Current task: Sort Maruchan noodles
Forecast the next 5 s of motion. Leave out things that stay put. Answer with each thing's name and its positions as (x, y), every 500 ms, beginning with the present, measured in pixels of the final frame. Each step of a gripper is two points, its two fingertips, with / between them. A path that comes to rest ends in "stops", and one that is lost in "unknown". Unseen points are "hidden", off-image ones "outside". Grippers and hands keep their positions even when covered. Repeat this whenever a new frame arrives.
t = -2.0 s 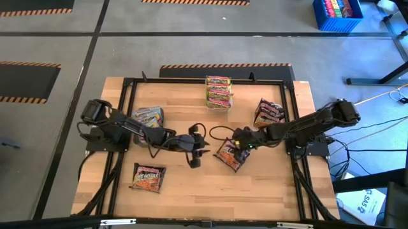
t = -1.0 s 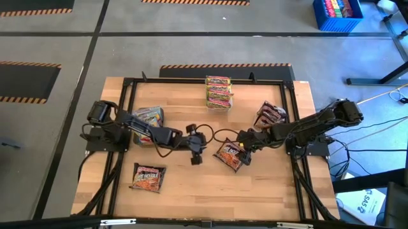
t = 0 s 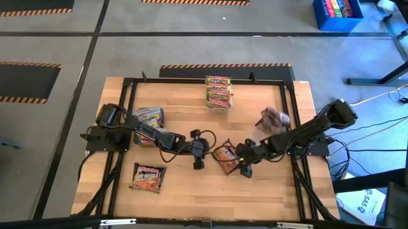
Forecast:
clear plastic bin with black noodle packets: (269, 125) (270, 126) (272, 118) (273, 112) stops
robot's left gripper: (210, 148)/(210, 153) (207, 147)/(208, 152) (209, 147)/(209, 153) (209, 147)/(210, 152) (215, 157)/(215, 162) (217, 163)/(217, 168) (217, 165)/(217, 170) (219, 161)/(219, 166) (218, 160)/(218, 165) stops
robot's right gripper: (236, 166)/(238, 156) (235, 165)/(237, 156) (253, 156)/(257, 147) (261, 139)/(266, 129) (238, 158)/(242, 149) (235, 158)/(240, 152) (234, 155)/(239, 149) (233, 156)/(238, 150) (227, 161)/(231, 155) stops

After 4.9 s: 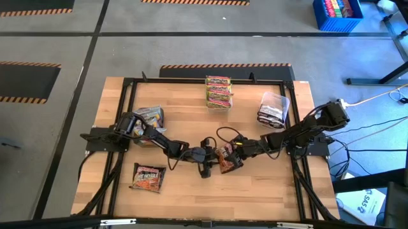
black and orange noodle packet: (229, 158) (229, 158) (237, 137) (270, 107) hidden (273, 106) stops
robot's left gripper: (219, 158)/(220, 163) (216, 156)/(216, 161) (207, 151)/(206, 156) (206, 147)/(206, 152) stops
robot's right gripper: (224, 159)/(228, 155) (226, 160)/(228, 157) (234, 143)/(236, 139) (265, 103)/(269, 97) (271, 110)/(273, 105) (270, 115)/(271, 110) (272, 113)/(273, 104) (269, 114)/(271, 104) (270, 114)/(273, 105) (270, 116)/(274, 108) (275, 115)/(278, 109)

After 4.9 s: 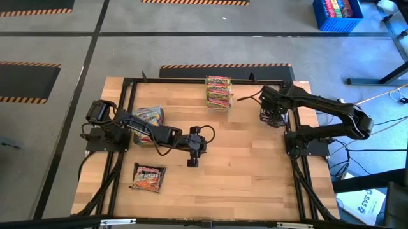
black and orange noodle packet: (148, 178) (148, 178) (148, 178) (148, 178) (148, 178) (173, 172) (187, 161) (188, 159) stops
robot's left gripper: (206, 147)/(206, 152) (206, 146)/(206, 151) (204, 146)/(205, 151) (171, 161)/(171, 166) (145, 179)/(147, 184) (168, 169)/(168, 174) (183, 160)/(183, 165) (174, 169)/(174, 174) (176, 166)/(176, 171) stops
robot's right gripper: (273, 116)/(276, 109) (271, 111)/(274, 105) (241, 123)/(243, 114) (222, 145)/(221, 134) (217, 153)/(216, 142) (217, 150)/(217, 140) (208, 152)/(211, 142) (196, 158)/(198, 149) stops

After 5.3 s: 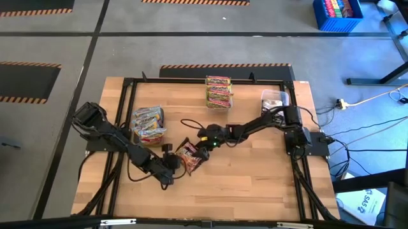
black and orange noodle packet: (189, 156) (189, 156) (189, 152) (188, 152) (190, 152) (199, 142) (231, 114) (264, 93) (271, 92) (272, 94) (273, 96)
robot's left gripper: (180, 161)/(180, 167) (182, 158)/(182, 164) (184, 154)/(185, 159) (183, 157)/(184, 163) (181, 165)/(181, 170) (180, 164)/(180, 170) (182, 160)/(182, 166) (184, 156)/(184, 161) stops
robot's right gripper: (192, 156)/(196, 149) (191, 159)/(193, 151) (191, 156)/(192, 149) (189, 152)/(190, 147) (190, 151)/(191, 148) (201, 143)/(201, 140) (226, 117)/(226, 114) (261, 88)/(263, 84) (275, 89)/(275, 86) (271, 95)/(271, 92) (270, 100)/(270, 96)

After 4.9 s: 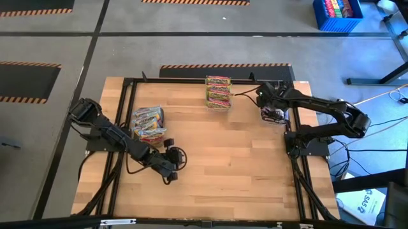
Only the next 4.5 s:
robot's left gripper: (184, 156)/(185, 162) (184, 156)/(185, 162) (193, 155)/(194, 159) (181, 155)/(181, 155) (170, 132)/(170, 132) (164, 128)/(164, 128) (161, 123)/(161, 123) stops
robot's right gripper: (271, 99)/(271, 96) (270, 98)/(271, 88) (246, 120)/(248, 112) (244, 139)/(243, 138) (251, 136)/(251, 135) (254, 133)/(254, 133) (256, 130)/(256, 130) stops

